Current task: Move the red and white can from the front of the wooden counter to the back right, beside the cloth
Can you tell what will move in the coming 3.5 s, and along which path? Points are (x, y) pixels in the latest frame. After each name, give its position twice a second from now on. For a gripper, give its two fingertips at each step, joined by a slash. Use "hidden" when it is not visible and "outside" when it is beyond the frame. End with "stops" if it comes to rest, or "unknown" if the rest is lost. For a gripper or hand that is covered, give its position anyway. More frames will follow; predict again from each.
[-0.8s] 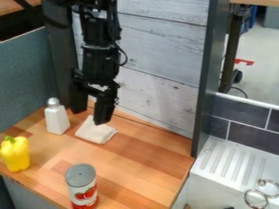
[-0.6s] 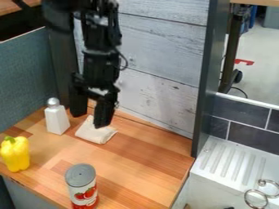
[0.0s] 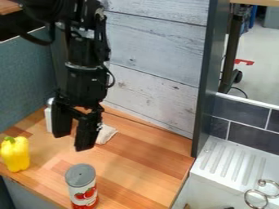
red and white tomato can: (82, 188) (82, 188) (82, 188) (82, 188) (109, 171) (142, 150) (147, 142) (146, 138)
black robot gripper: (62, 135)/(85, 149) (35, 165)/(57, 182) (41, 181)/(62, 194) (47, 196)/(67, 207) (81, 178)/(101, 188) (122, 151)/(143, 162) (119, 137)/(141, 148) (109, 128)/(131, 139)

